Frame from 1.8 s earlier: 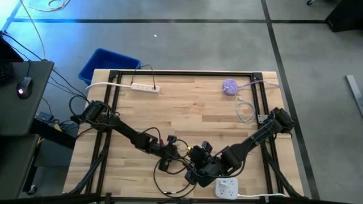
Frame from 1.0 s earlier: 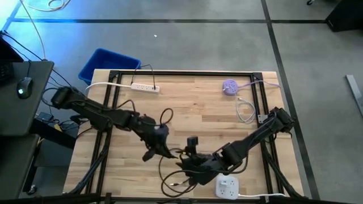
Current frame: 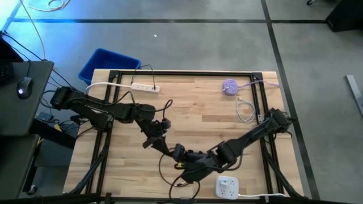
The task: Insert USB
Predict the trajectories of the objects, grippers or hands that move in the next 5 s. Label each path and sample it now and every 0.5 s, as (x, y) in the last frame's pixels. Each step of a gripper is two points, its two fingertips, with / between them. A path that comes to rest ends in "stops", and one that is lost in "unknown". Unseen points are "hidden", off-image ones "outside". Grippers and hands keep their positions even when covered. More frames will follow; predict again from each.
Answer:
black USB cable: (178, 168) (179, 166) (179, 165) (179, 163) (181, 162) (184, 163) (184, 165) (185, 168) (188, 173) (191, 177) (192, 177)
robot's left gripper: (168, 155)/(168, 155) (168, 155)/(168, 155) (167, 156)/(166, 157) (164, 158)/(164, 159) (166, 157)/(166, 157) (165, 157)/(165, 157) (164, 158)/(164, 158) (164, 158)/(164, 158) (164, 161)/(163, 162) (166, 155)/(166, 155) (169, 145)/(167, 152)
robot's right gripper: (174, 158)/(169, 154) (169, 153)/(167, 151) (171, 152)/(171, 152) (174, 154)/(174, 154) (173, 155)/(173, 155) (176, 172)/(174, 164) (171, 157)/(169, 150) (174, 155)/(174, 155) (180, 166)/(180, 166) (182, 158)/(182, 158) (175, 150)/(175, 150)

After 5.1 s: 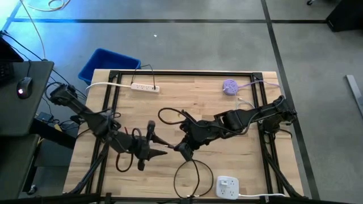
black USB cable: (192, 177) (192, 177) (190, 174) (189, 171) (189, 171) (189, 171) (189, 171) (189, 171) (184, 170) (185, 172) (190, 176)
robot's left gripper: (169, 146)/(168, 152) (170, 147)/(170, 147) (168, 144)/(168, 144) (162, 139)/(162, 139) (176, 154)/(175, 158) (185, 149)/(184, 153) (183, 151)/(183, 151) (183, 148)/(182, 153) (180, 150)/(180, 150) (179, 146)/(179, 146) (173, 148)/(173, 148)
robot's right gripper: (175, 150)/(175, 150) (175, 150)/(175, 150) (174, 147)/(175, 144) (178, 147)/(180, 143) (185, 154)/(188, 150) (189, 160)/(192, 157) (190, 161)/(192, 157) (190, 160)/(193, 157) (190, 161)/(193, 157) (187, 152)/(190, 148) (176, 151)/(180, 142)

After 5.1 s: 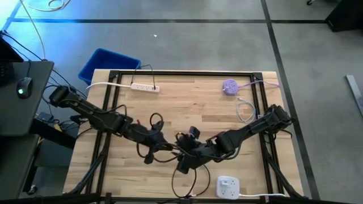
robot's right gripper: (172, 153)/(175, 144) (170, 152)/(172, 149) (172, 152)/(172, 152) (178, 154)/(178, 154) (178, 154)/(178, 154) (177, 155)/(177, 155) (175, 155)/(175, 155) (175, 154)/(175, 154) (174, 153)/(175, 151) (172, 152)/(174, 148) (173, 153)/(173, 152)

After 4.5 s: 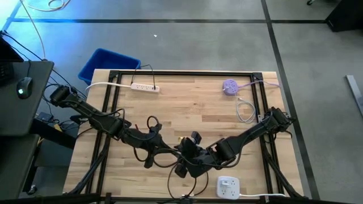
black USB cable: (188, 177) (189, 177) (189, 177) (189, 177) (191, 177) (203, 181) (206, 183) stops
robot's left gripper: (173, 151)/(173, 151) (172, 151)/(172, 151) (172, 150)/(172, 150) (172, 150)/(172, 150) (170, 152)/(169, 153) (166, 150)/(166, 152) stops
robot's right gripper: (172, 152)/(174, 148) (173, 153)/(173, 152) (172, 153)/(174, 148) (173, 150)/(173, 149) (175, 151)/(175, 151) (212, 172)/(212, 172) (231, 184)/(231, 184) (227, 182)/(227, 182) stops

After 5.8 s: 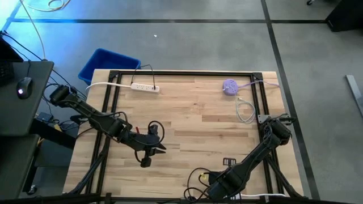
black USB cable: (206, 184) (206, 184) (206, 184) (206, 183) (205, 182) (202, 181) (197, 179) (193, 178) stops
robot's left gripper: (166, 150)/(166, 152) (166, 149)/(166, 151) (166, 149)/(166, 151) (166, 148)/(166, 150) (167, 149)/(167, 151) (173, 152)/(172, 154) (174, 152)/(172, 158) (175, 149)/(174, 154) (175, 152)/(175, 153) stops
robot's right gripper: (228, 182)/(228, 182) (228, 183)/(228, 183) (229, 182)/(229, 182) (232, 184)/(232, 184) (234, 180)/(234, 180) (193, 162)/(193, 162) (178, 154)/(178, 154) (176, 152)/(176, 152) (178, 151)/(178, 151) stops

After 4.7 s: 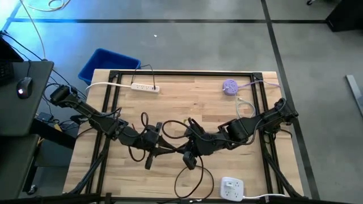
black USB cable: (193, 178) (193, 178) (193, 176) (194, 177) (198, 173) (200, 170) (200, 170) (210, 175) (223, 181) stops
robot's left gripper: (175, 151)/(175, 152) (175, 153)/(175, 153) (163, 156)/(163, 156) (159, 155)/(159, 155) (161, 151)/(161, 151) (162, 153)/(162, 153) (163, 153)/(163, 153) stops
robot's right gripper: (177, 149)/(177, 149) (177, 150)/(178, 150) (182, 164)/(181, 158) (172, 161)/(170, 157) (168, 148)/(165, 147) (166, 148)/(164, 148) (166, 150)/(165, 150) (182, 154)/(181, 153) (231, 188)/(231, 188) (232, 184)/(232, 183) (232, 184)/(232, 184)

